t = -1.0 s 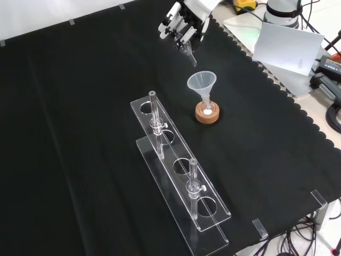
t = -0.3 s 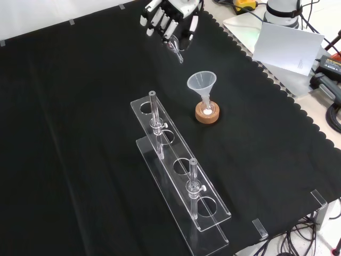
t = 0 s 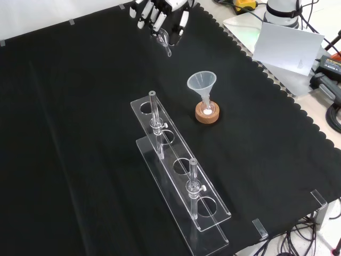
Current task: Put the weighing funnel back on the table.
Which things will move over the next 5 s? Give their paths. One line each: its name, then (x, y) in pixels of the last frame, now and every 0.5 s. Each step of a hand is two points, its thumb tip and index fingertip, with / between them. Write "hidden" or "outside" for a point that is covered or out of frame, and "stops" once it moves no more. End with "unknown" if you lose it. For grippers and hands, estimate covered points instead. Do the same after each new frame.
glass weighing funnel: (164, 41) (156, 43) (146, 48) (134, 52) (128, 58) (116, 67) (117, 71) (119, 76) (119, 79) stops
five-fingered robot hand: (172, 44)/(155, 37) (164, 47)/(146, 41) (154, 52)/(136, 46) (143, 57)/(124, 51) (137, 62)/(119, 57) (125, 70)/(107, 66) (127, 75)/(108, 71) (128, 79)/(110, 76) (128, 81)/(110, 79) (129, 81)/(111, 79) (132, 81)/(112, 80)

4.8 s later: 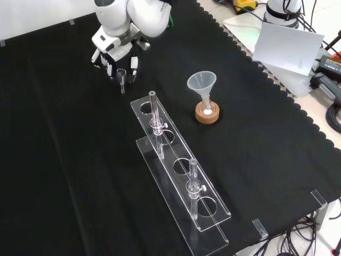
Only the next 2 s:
five-fingered robot hand: (131, 81)/(112, 79) (133, 82)/(110, 81) (135, 82)/(109, 84) (136, 80)/(104, 82) (136, 77)/(99, 78)

